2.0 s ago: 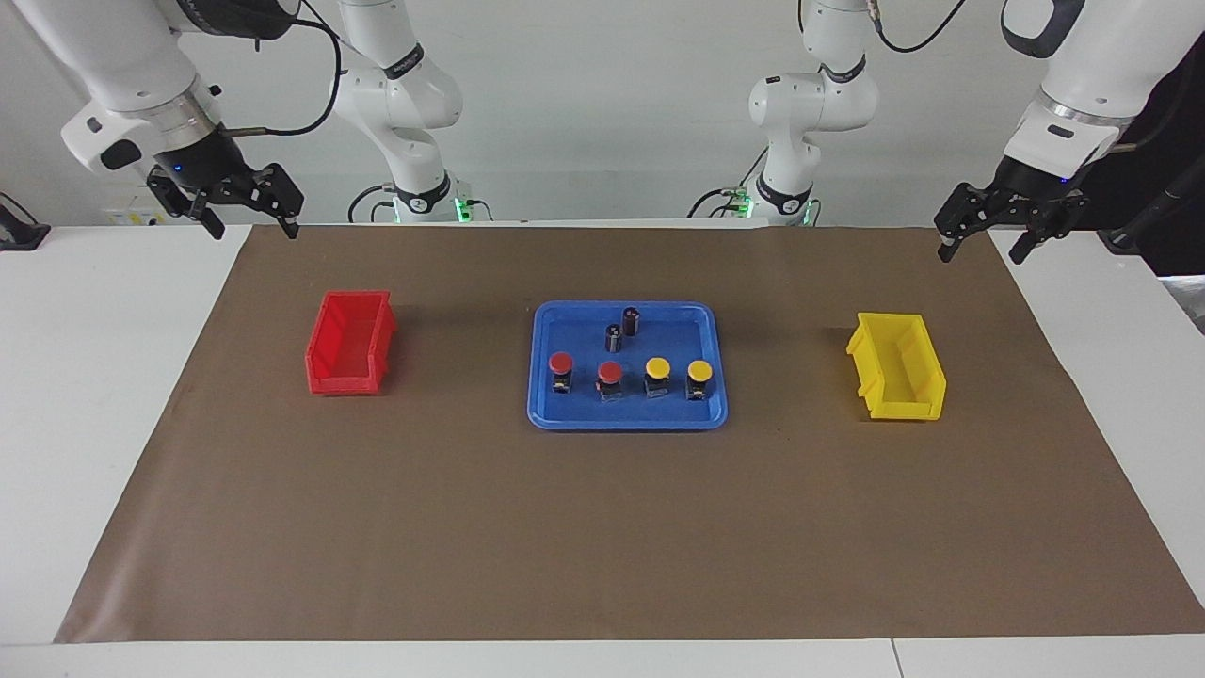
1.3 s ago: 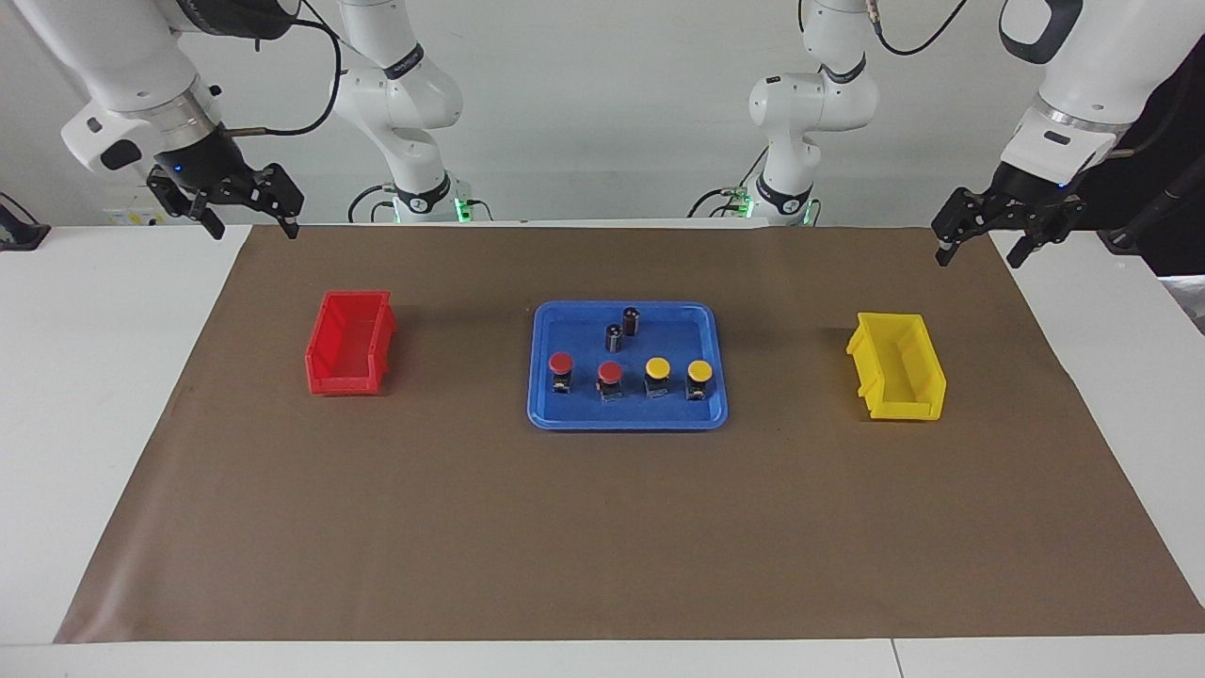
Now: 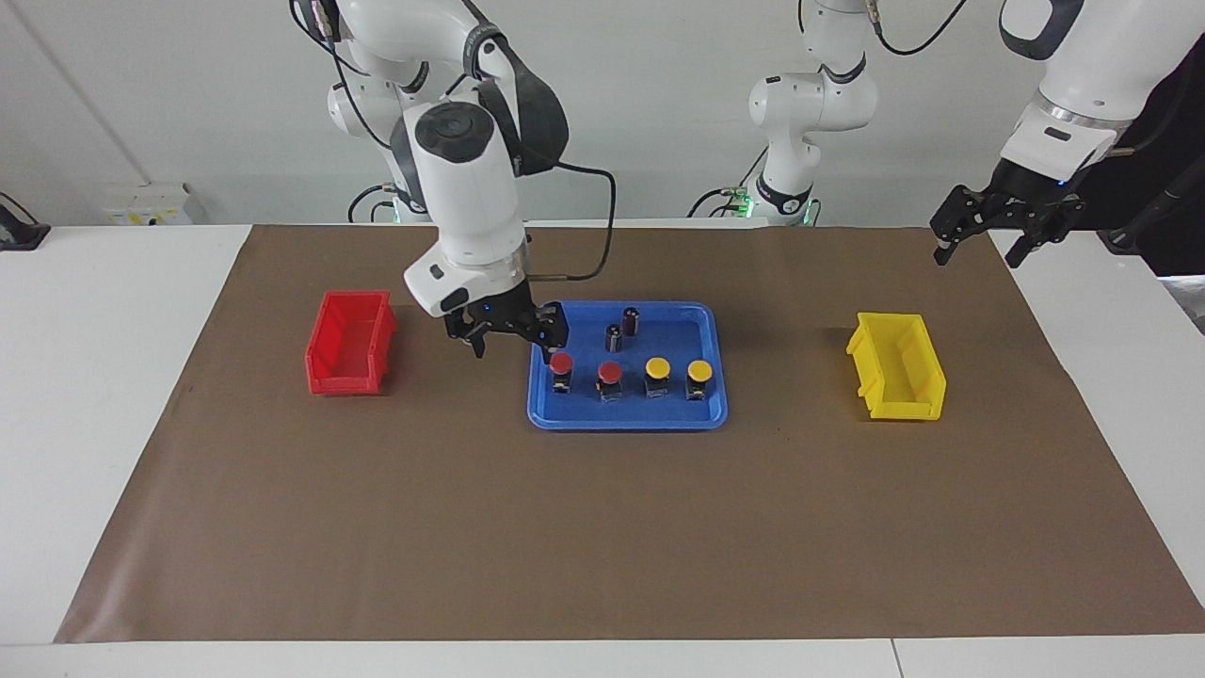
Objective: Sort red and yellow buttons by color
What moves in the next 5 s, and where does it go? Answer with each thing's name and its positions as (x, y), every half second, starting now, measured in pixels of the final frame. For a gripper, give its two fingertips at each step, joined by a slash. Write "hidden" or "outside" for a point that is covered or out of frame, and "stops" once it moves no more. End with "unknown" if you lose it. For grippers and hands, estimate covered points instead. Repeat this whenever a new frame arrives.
red push button: (561, 371) (561, 371) (561, 371) (561, 371) (561, 371) (544, 362) (427, 321) (347, 299) (345, 312) (353, 323) (354, 326)
yellow push button: (699, 379) (699, 379) (699, 379) (699, 379) (699, 379) (699, 379) (699, 379) (699, 379) (699, 379) (731, 369) (828, 356)
robot's left gripper: (945, 260)/(1012, 262) (942, 276)/(1009, 278) (940, 275)/(1006, 277) (881, 275)/(947, 278) (743, 325)/(803, 330) (693, 367)/(746, 361) (690, 373)/(733, 368) (678, 374)/(718, 369) (684, 375)/(710, 372) (699, 367)/(722, 364) (837, 349)/(861, 347)
robot's right gripper: (480, 352)/(542, 359) (533, 372)/(588, 378) (534, 365)/(583, 368) (536, 367)/(577, 370) (544, 369)/(574, 371) (542, 367)/(565, 368) (401, 308)/(428, 307) (324, 297)/(348, 296) (330, 312)/(352, 311) (341, 326)/(363, 324) (333, 324)/(369, 321)

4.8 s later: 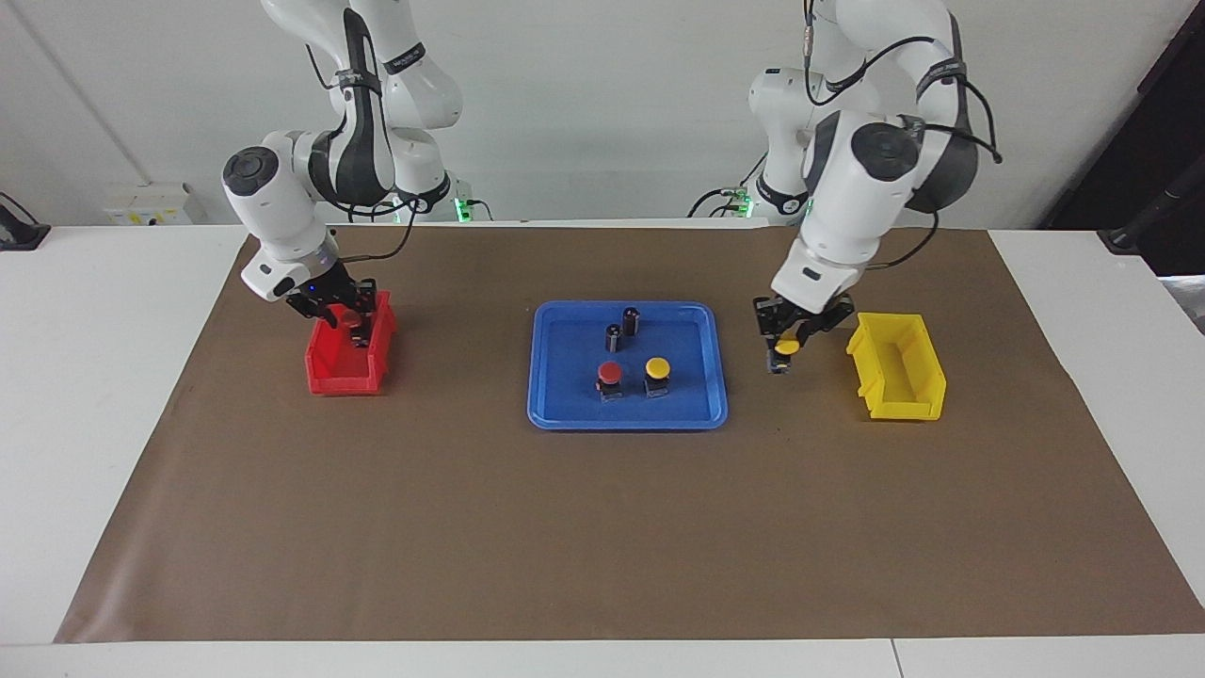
red push button: (608, 379) (608, 379) (608, 379) (608, 379) (608, 379) (608, 379) (608, 379) (609, 379) (576, 379) (379, 324) (314, 329)
yellow push button: (783, 354) (898, 360) (908, 358) (899, 358) stops
robot's left gripper: (777, 346)/(801, 344) (894, 351)/(917, 348) (905, 352)/(927, 348) (891, 354)/(911, 351) (891, 352)/(910, 348) (891, 352)/(911, 348) (889, 353)/(921, 348) (874, 349)/(910, 344) (766, 341)/(812, 336) (663, 346)/(710, 343) (638, 371)/(684, 369)
robot's right gripper: (336, 326)/(367, 323) (318, 317)/(357, 312) (403, 323)/(447, 319) (558, 369)/(597, 368) (601, 388)/(638, 387) (600, 391)/(635, 390) (599, 384)/(633, 383) (597, 379)/(627, 379) (570, 381)/(589, 381) (376, 323)/(399, 321) (300, 329)/(321, 327)

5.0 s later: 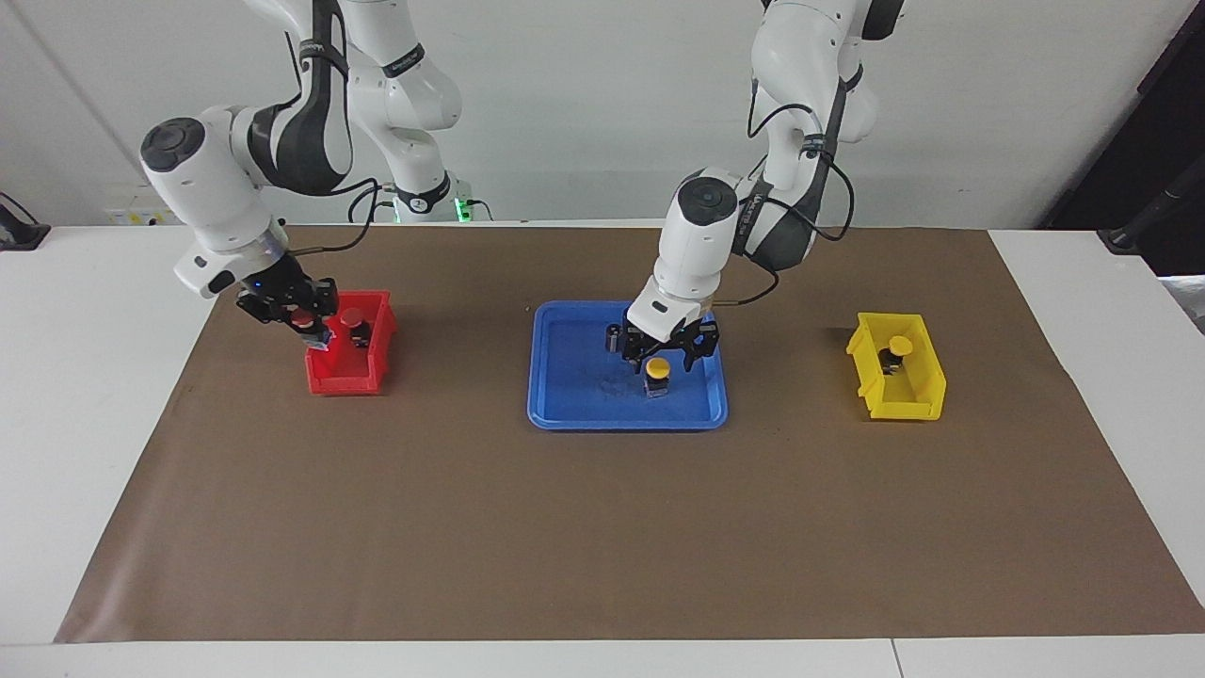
red push button: (313, 330) (335, 346) (346, 353) stops
yellow push button: (657, 375) (657, 375) (662, 375) (760, 382) (898, 386) (925, 383) (910, 383) stops
robot's left gripper: (638, 372)/(684, 370) (638, 376)/(677, 374) (644, 376)/(666, 374) (738, 373)/(763, 370) (912, 386)/(938, 386) (923, 378)/(948, 379) (906, 374)/(930, 374) (895, 380)/(919, 381) (895, 382)/(922, 384) (900, 379)/(933, 380) (914, 349)/(971, 352)
robot's right gripper: (302, 331)/(322, 328) (329, 352)/(348, 349) (339, 355)/(358, 353) (336, 355)/(358, 352) (325, 354)/(363, 348) (303, 340)/(346, 334) (254, 297)/(318, 288) (208, 252)/(279, 247) stops

